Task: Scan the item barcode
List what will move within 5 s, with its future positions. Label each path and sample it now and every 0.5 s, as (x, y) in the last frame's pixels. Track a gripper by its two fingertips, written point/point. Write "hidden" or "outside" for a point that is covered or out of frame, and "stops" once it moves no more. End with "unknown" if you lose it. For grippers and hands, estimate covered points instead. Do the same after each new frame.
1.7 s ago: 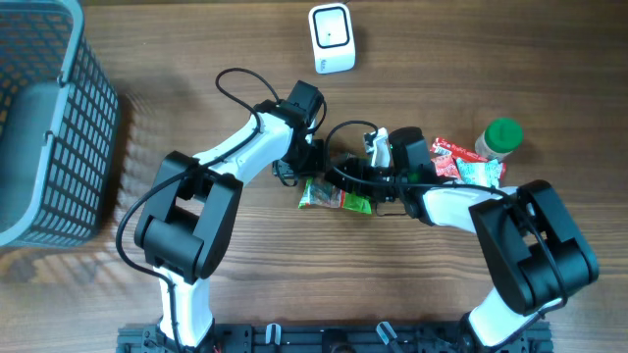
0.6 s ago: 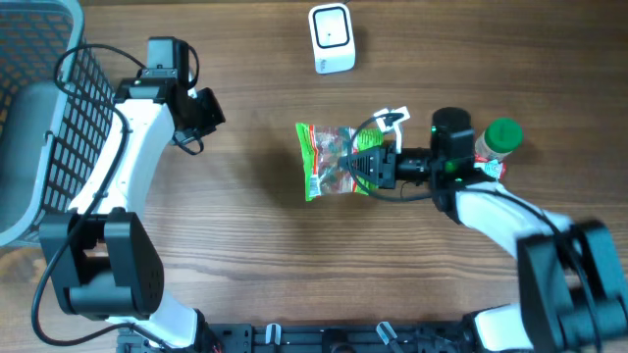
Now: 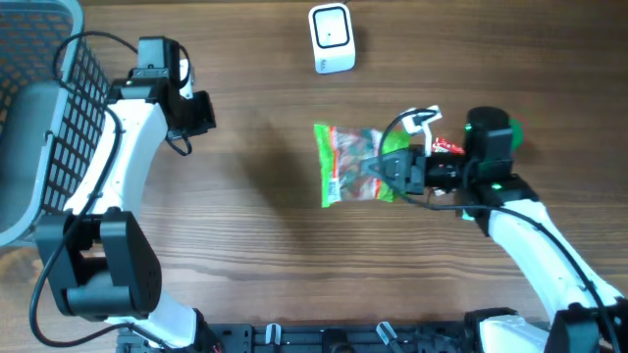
green snack bag: (361, 164) (383, 142) (405, 120) (365, 55) (333, 4) (332, 7) (332, 9) (333, 11) (339, 16) (373, 80) (407, 162)
robot's left gripper: (199, 123)/(203, 122) (163, 132)/(208, 118) stops
robot's right gripper: (364, 166)/(364, 166) (378, 172)/(379, 172) (406, 121)/(407, 120) (369, 59)/(370, 57) (336, 6)/(336, 5) outside (326, 10)/(326, 9) (326, 10)/(326, 9) (331, 11)/(332, 9) (386, 78)/(387, 77) (403, 165)/(404, 165)

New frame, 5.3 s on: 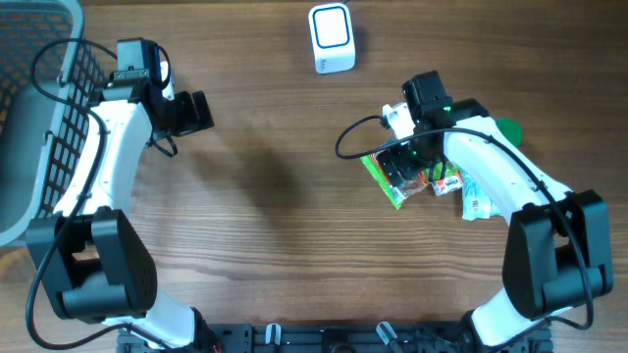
green snack bag: (410, 172) (432, 163) (445, 170) (448, 181) stops
robot's right gripper: (387, 173)/(425, 152) (395, 138)/(440, 121) (397, 128)/(448, 114) (393, 135)/(445, 119) (392, 135)/(444, 120) (392, 135)/(444, 120) (396, 131)/(448, 114) (445, 176)/(513, 150) (457, 187)/(528, 167) (448, 184)/(510, 167) (429, 190)/(479, 179)

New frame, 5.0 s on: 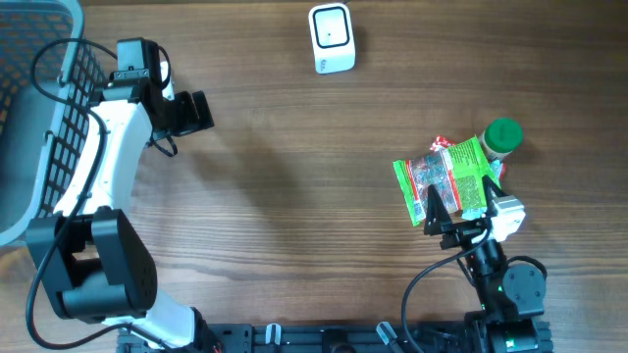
robot's left gripper: (163, 132)/(207, 119) (163, 132)/(207, 119) (163, 132)/(207, 119) (163, 132)/(207, 119) (162, 132)/(207, 118) (120, 101)/(177, 85) (45, 157)/(126, 143) (82, 230)/(155, 220) (85, 200)/(157, 195) (119, 171)/(185, 176) (145, 176)/(200, 175)

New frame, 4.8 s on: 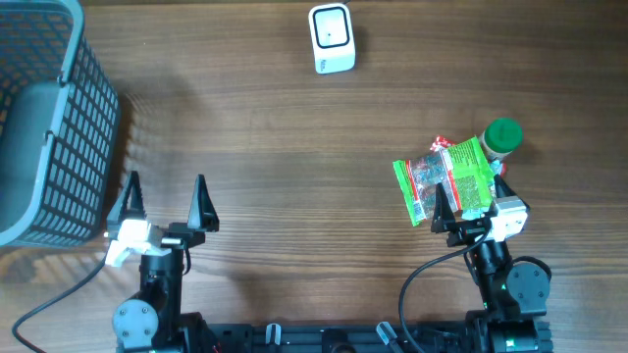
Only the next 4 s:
robot's left gripper: (137, 172)/(196, 174) (155, 184)/(206, 181) (154, 190)/(204, 184) stops

